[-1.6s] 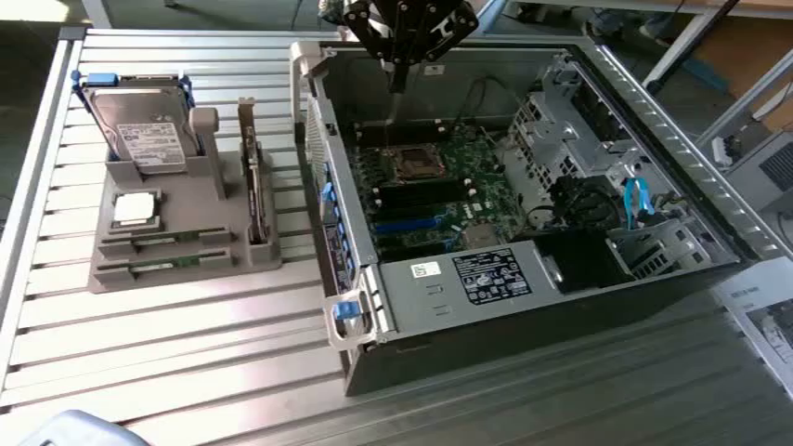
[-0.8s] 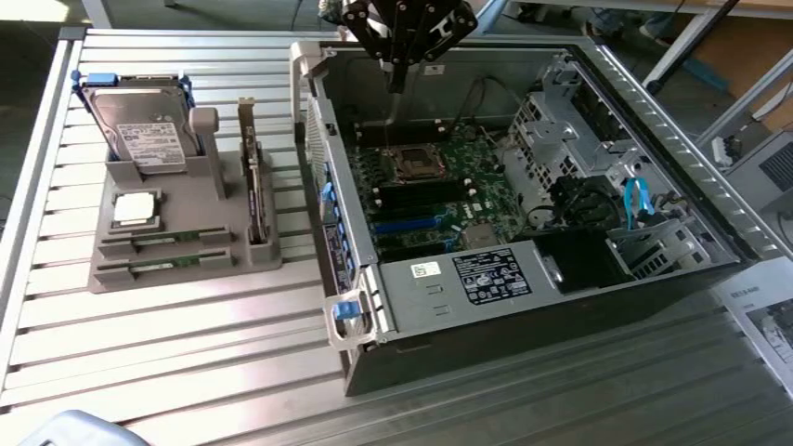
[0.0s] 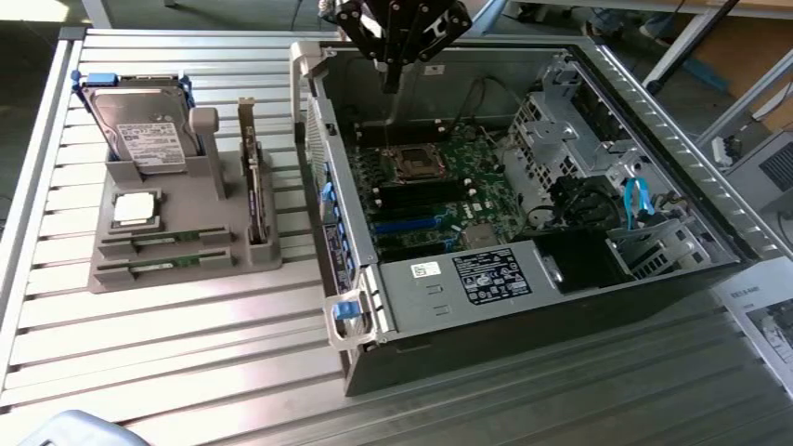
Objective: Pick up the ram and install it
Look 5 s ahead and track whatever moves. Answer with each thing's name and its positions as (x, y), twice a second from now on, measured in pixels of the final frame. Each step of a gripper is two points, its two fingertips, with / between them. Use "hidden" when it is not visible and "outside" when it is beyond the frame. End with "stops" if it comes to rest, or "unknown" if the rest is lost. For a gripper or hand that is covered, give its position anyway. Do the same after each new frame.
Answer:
gripper: (387, 93)/(394, 93) (379, 93)/(387, 93) (372, 94)/(380, 94) (366, 94)/(373, 94) (361, 94)/(368, 94) (357, 94)/(365, 94) (353, 95)/(361, 95) (350, 95)/(357, 95) (346, 95)/(353, 95) (342, 95)/(349, 95) (338, 95)/(346, 95)

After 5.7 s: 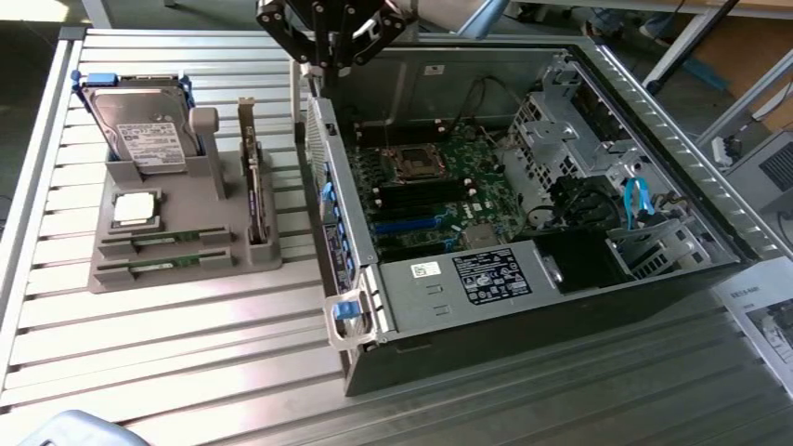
gripper: (327, 97)/(335, 97) (319, 97)/(326, 97) (310, 98)/(317, 98) (301, 98)/(309, 98) (292, 99)/(300, 99) (283, 100)/(291, 100) (274, 100)/(281, 100) (266, 101)/(273, 101) (258, 102)/(265, 102) (249, 103)/(256, 103) (241, 103)/(248, 103)

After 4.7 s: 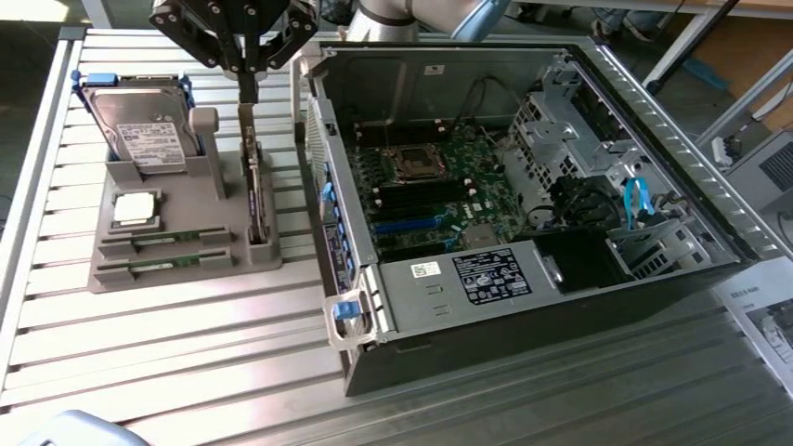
gripper: (245, 103)/(253, 103) (237, 103)/(245, 103) (229, 103)/(237, 103) (221, 104)/(228, 104) (211, 105)/(219, 105) (201, 105)/(210, 105) (193, 106)/(202, 106) (184, 107)/(193, 106) (176, 108)/(184, 107) (167, 109)/(176, 108) (159, 109)/(167, 109)

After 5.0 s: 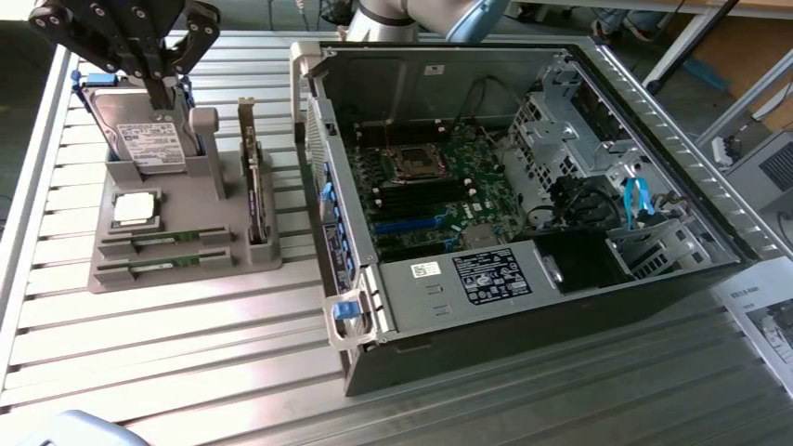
gripper: (159, 109)/(167, 109) (151, 110)/(159, 109) (143, 110)/(152, 110) (135, 111)/(145, 110) (133, 111)/(143, 111) (132, 112)/(142, 112) (132, 114)/(141, 114) (131, 117)/(141, 117) (130, 121)/(140, 121) stops

